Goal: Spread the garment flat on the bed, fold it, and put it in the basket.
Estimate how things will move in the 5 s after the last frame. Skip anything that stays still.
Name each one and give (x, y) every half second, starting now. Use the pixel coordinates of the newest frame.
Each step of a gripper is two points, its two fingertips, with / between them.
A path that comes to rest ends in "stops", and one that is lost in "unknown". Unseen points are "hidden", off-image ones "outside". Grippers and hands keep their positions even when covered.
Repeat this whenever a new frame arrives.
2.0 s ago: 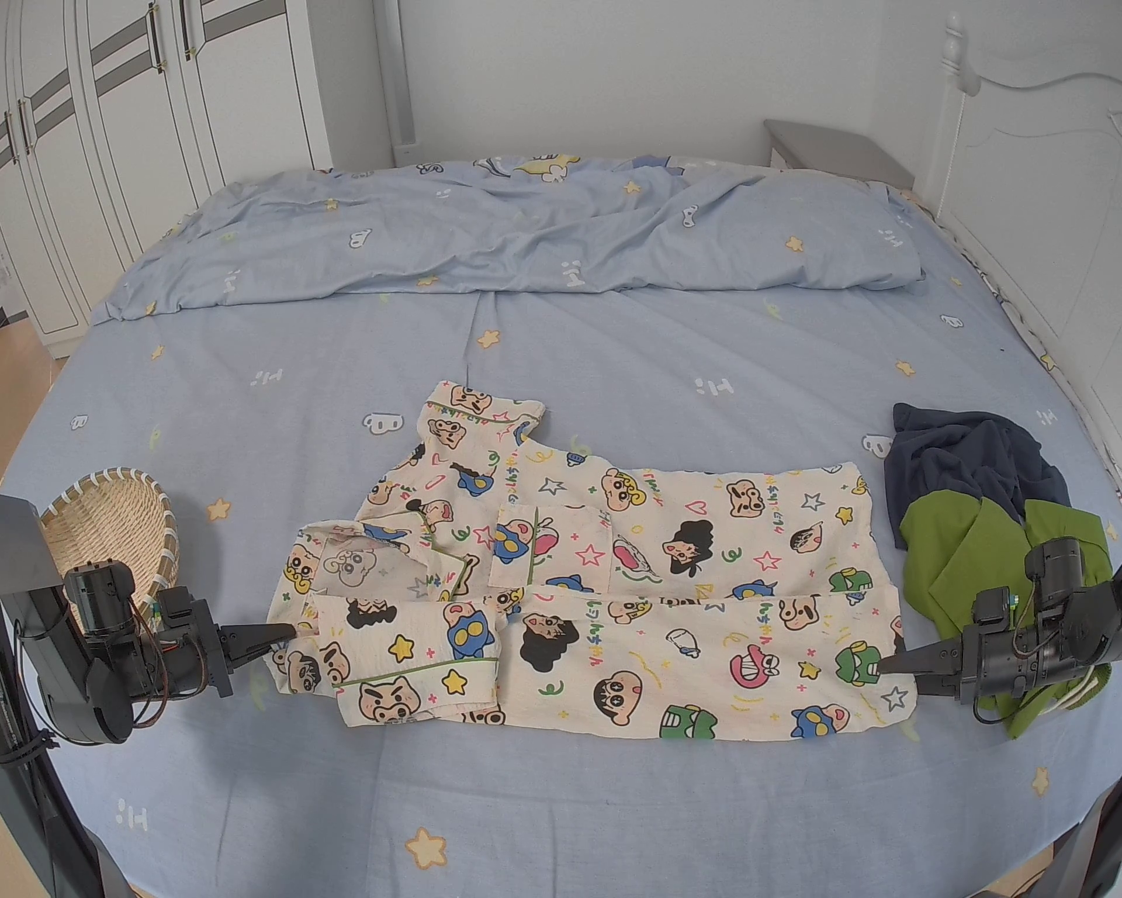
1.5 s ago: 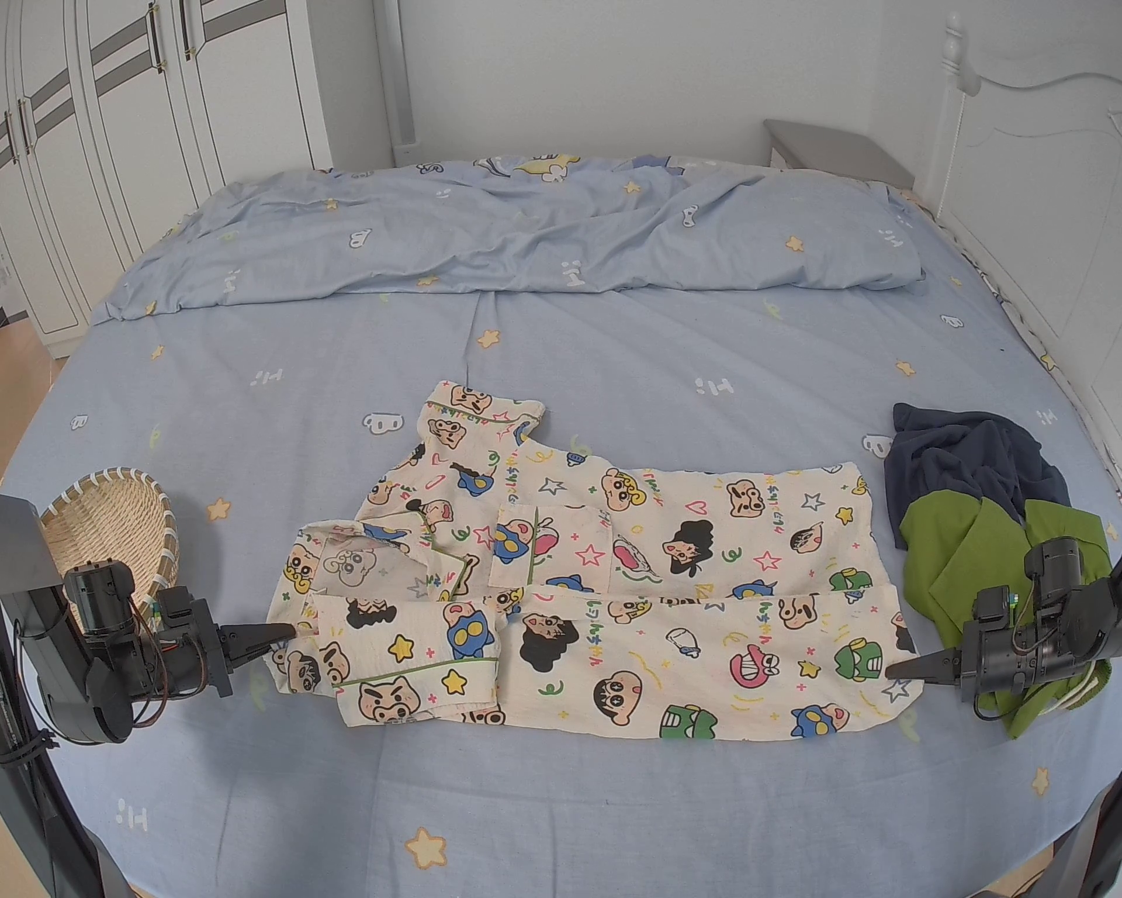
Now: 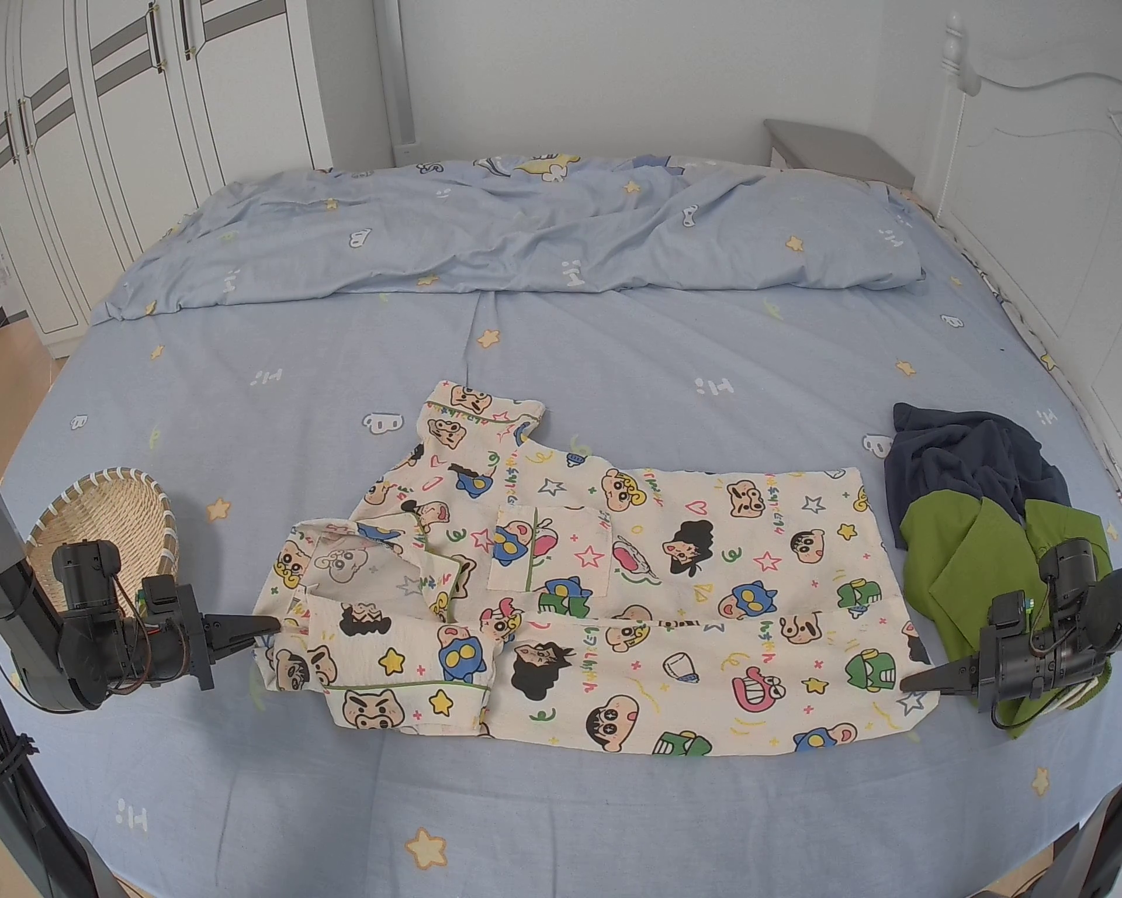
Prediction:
cream cartoon-print pajama shirt: (591, 595) (591, 598) (590, 601) (587, 607) (587, 612) (587, 615) (586, 618) stops
robot's left gripper: (272, 622)/(272, 619) (275, 643)/(275, 640) (270, 654)/(271, 651) (258, 668)/(259, 666) (260, 671)/(262, 670) (256, 675)/(258, 673) (256, 681)/(258, 680) (254, 686)/(256, 684) (251, 680)/(252, 678) (248, 677)/(250, 675) (233, 691)/(262, 666)
robot's right gripper: (899, 684)/(900, 686) (898, 698)/(899, 699) (898, 705)/(899, 706) (908, 702)/(909, 703) (908, 707)/(909, 709) (902, 714)/(902, 716) (902, 729)/(903, 731) (900, 741)/(902, 743) (902, 737)/(903, 739) (900, 736)/(905, 742) (894, 720)/(915, 747)

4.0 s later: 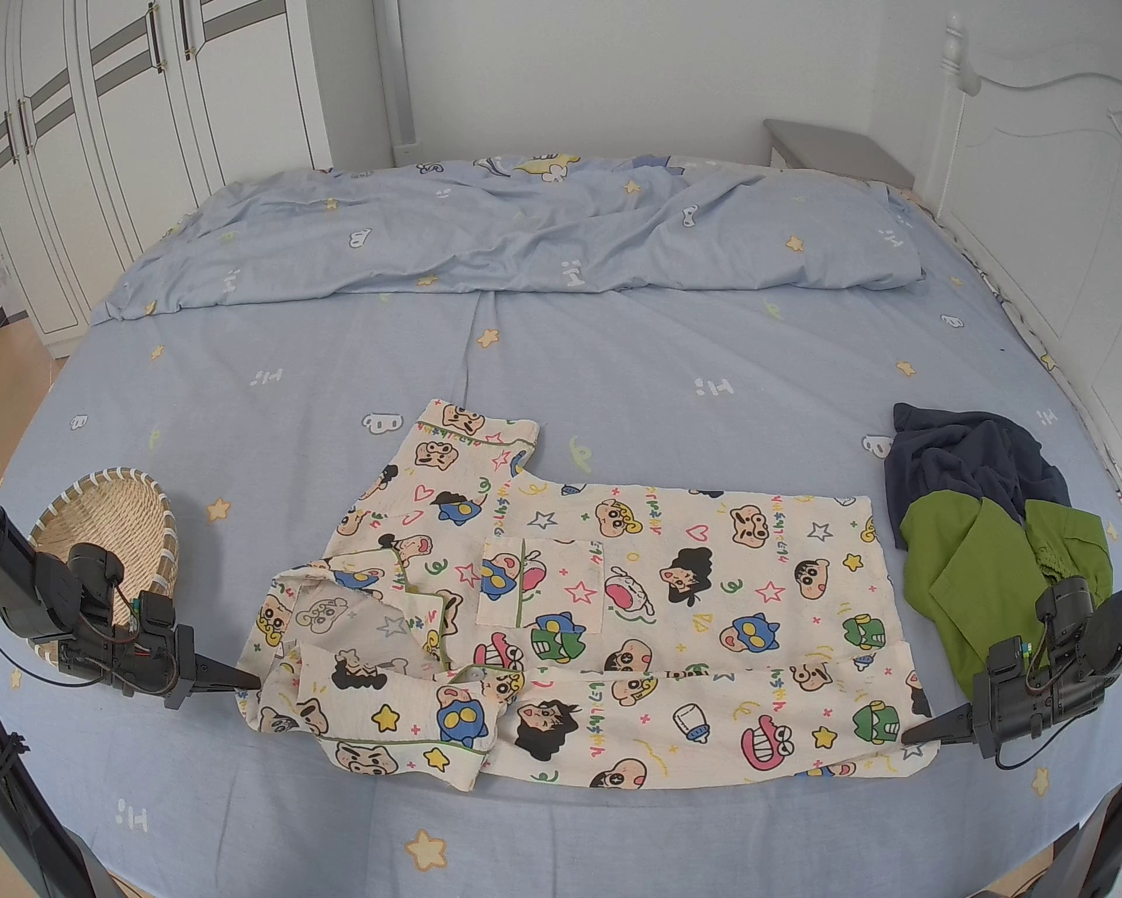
robot's left gripper: (251, 680)/(252, 678) (248, 677)/(250, 675) (233, 691)/(262, 666) (197, 666)/(229, 634) (219, 546)/(254, 510) (298, 459)/(338, 427) (321, 501)/(361, 486) (333, 504)/(376, 493) (345, 508)/(389, 497) (351, 514)/(388, 505) (363, 511)/(366, 511)
robot's right gripper: (902, 737)/(903, 739) (900, 736)/(905, 742) (894, 720)/(915, 747) (917, 679)/(937, 703) (924, 565)/(947, 580) (907, 443)/(935, 456) stops

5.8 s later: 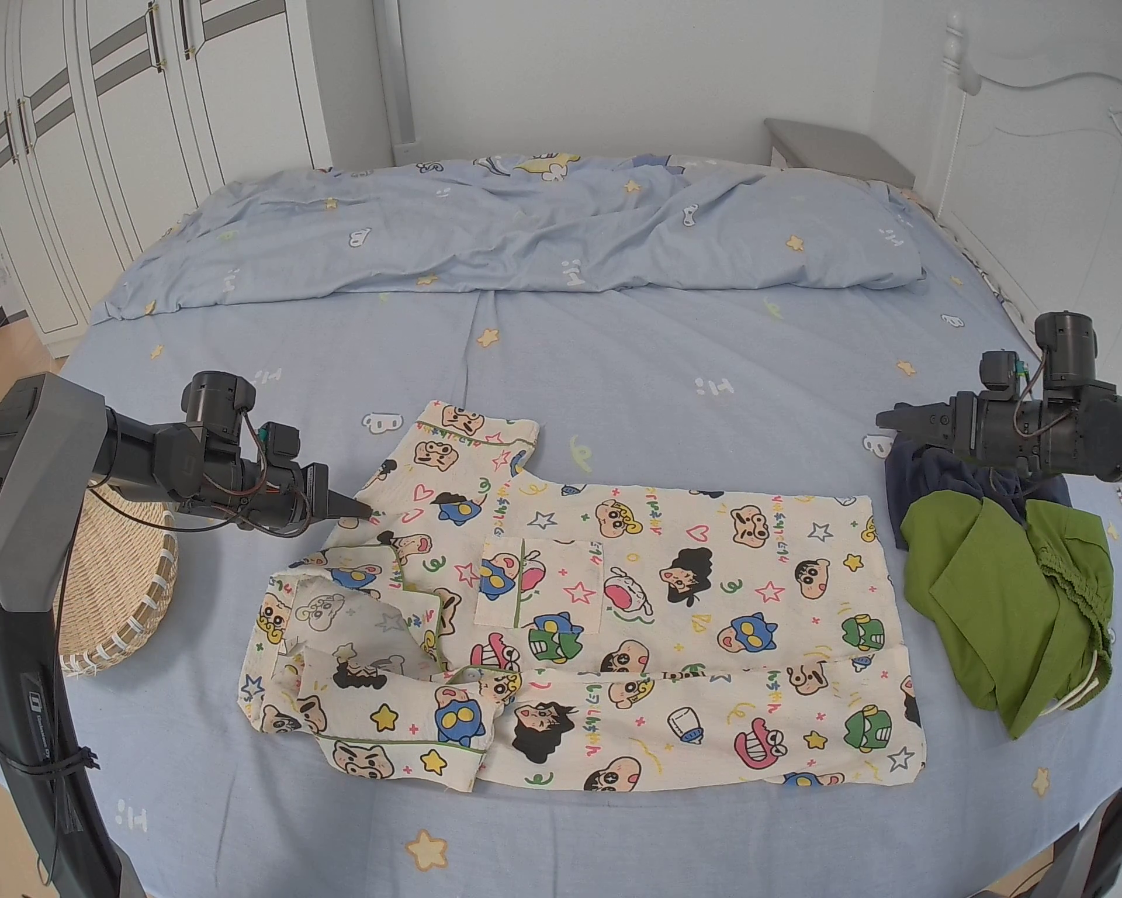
robot's left gripper: (361, 509)/(363, 508) (359, 505)/(361, 504) (359, 504)/(362, 503) (343, 506)/(384, 490) (347, 459)/(392, 430) (365, 469)/(411, 440) (366, 486)/(412, 457) (381, 485)/(403, 471) (388, 472)/(391, 470) stops
robot's right gripper: (876, 422)/(911, 434) (841, 460)/(877, 470) (839, 473)/(875, 483) (841, 471)/(877, 482) (845, 465)/(882, 475) (851, 457)/(887, 466) (852, 455)/(888, 463) (853, 454)/(889, 463) (853, 454)/(889, 463) (839, 474)/(877, 484) (826, 489)/(865, 496)

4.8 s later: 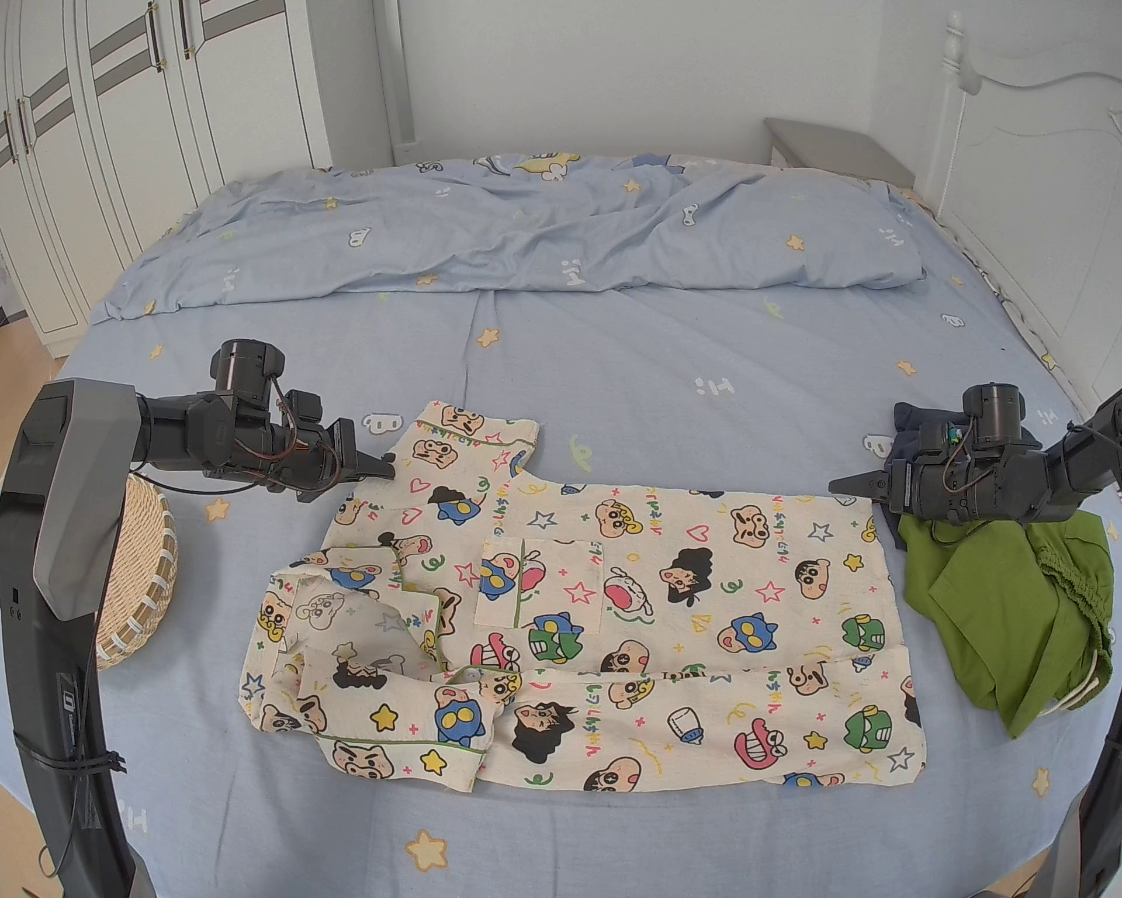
cream cartoon-print pajama shirt: (582, 624) (582, 624) (582, 624) (582, 624) (580, 626) (580, 634) (580, 649) (580, 666) (581, 673) stops
robot's left gripper: (385, 470)/(387, 468) (383, 468)/(385, 466) (382, 466)/(385, 465) (377, 468)/(379, 466) (367, 480)/(369, 479) (349, 491)/(351, 489) (345, 519)/(347, 517) (324, 553)/(326, 552) (323, 586)/(324, 585) (315, 601)/(316, 600) (322, 614)/(324, 614)
robot's right gripper: (829, 488)/(867, 496) (828, 492)/(861, 498) (846, 495)/(848, 495) (852, 497)/(854, 497) (860, 506)/(862, 507) (875, 524)/(877, 525) (891, 549)/(893, 550) (896, 583)/(897, 584) (894, 610)/(895, 610) (893, 623)/(894, 623) (893, 621)/(894, 622)

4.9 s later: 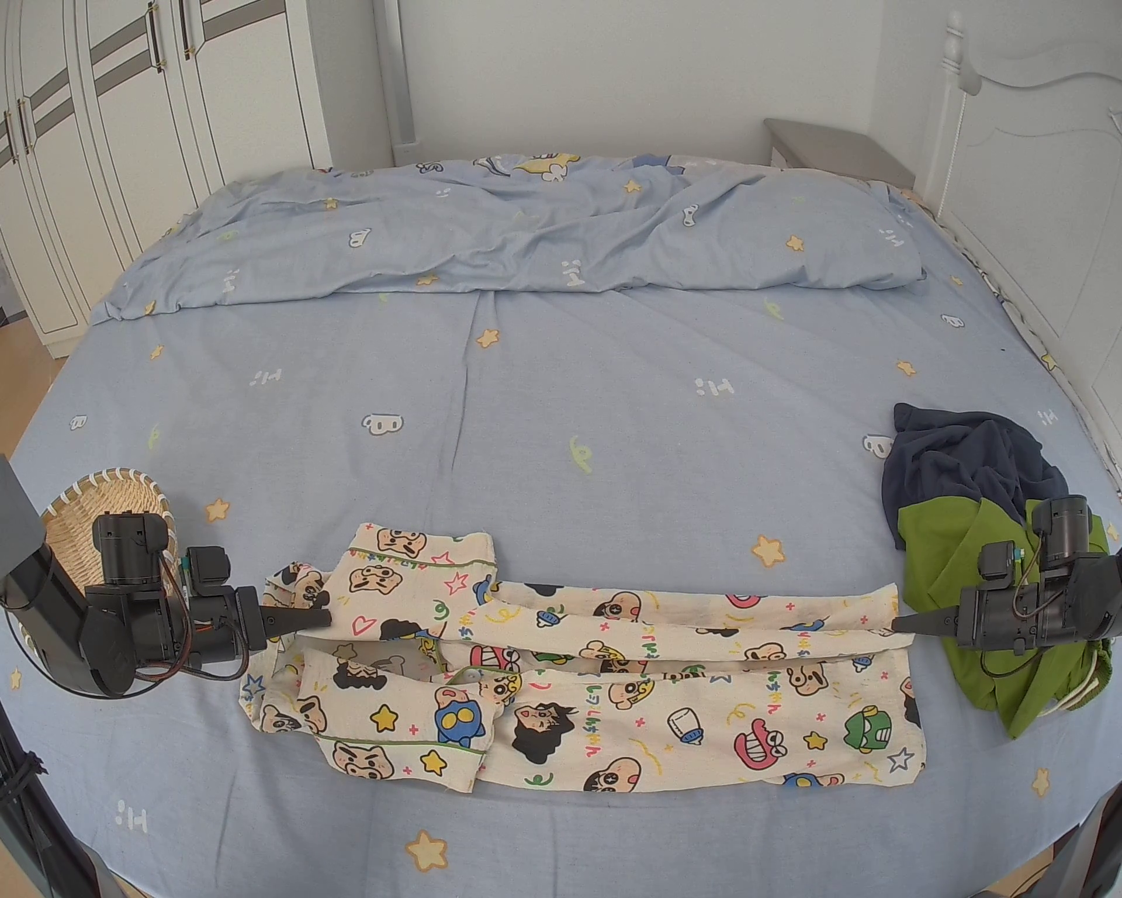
robot's left gripper: (321, 612)/(323, 611) (321, 622)/(327, 620) (300, 609)/(326, 599) (364, 487)/(389, 459) (507, 521)/(562, 490) (536, 565)/(600, 552) (516, 592)/(587, 594) (518, 651)/(593, 665) (509, 634)/(586, 653) (518, 606)/(599, 633) (526, 596)/(605, 622)
robot's right gripper: (891, 624)/(892, 624) (891, 623)/(895, 624) (887, 608)/(911, 614) (911, 528)/(933, 538) (902, 493)/(927, 496) (917, 487)/(940, 486) stops

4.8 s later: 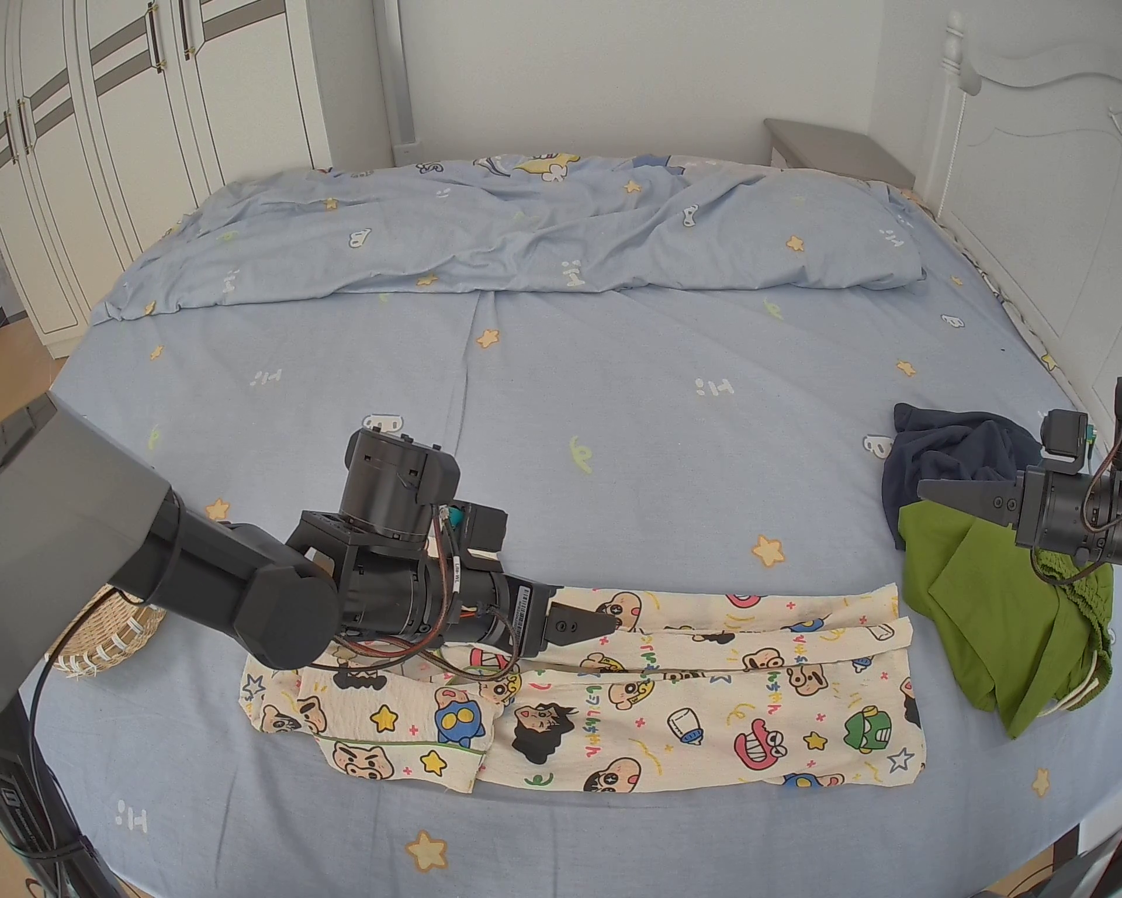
robot's left gripper: (526, 591)/(606, 617) (522, 612)/(601, 638) (511, 655)/(590, 686) (506, 660)/(586, 693) (503, 643)/(586, 680) (494, 620)/(579, 658) (489, 607)/(575, 643) (464, 586)/(547, 614) (448, 569)/(528, 591) (518, 597)/(599, 627) (502, 609)/(584, 647)
robot's right gripper: (918, 490)/(939, 487) (917, 492)/(938, 489) (916, 492)/(938, 489) (856, 551)/(882, 546) (801, 595)/(838, 589) (796, 637)/(835, 632) (809, 686)/(850, 677) (819, 687)/(859, 675) (850, 591)/(885, 588) (877, 566)/(908, 559) (886, 561)/(916, 553)

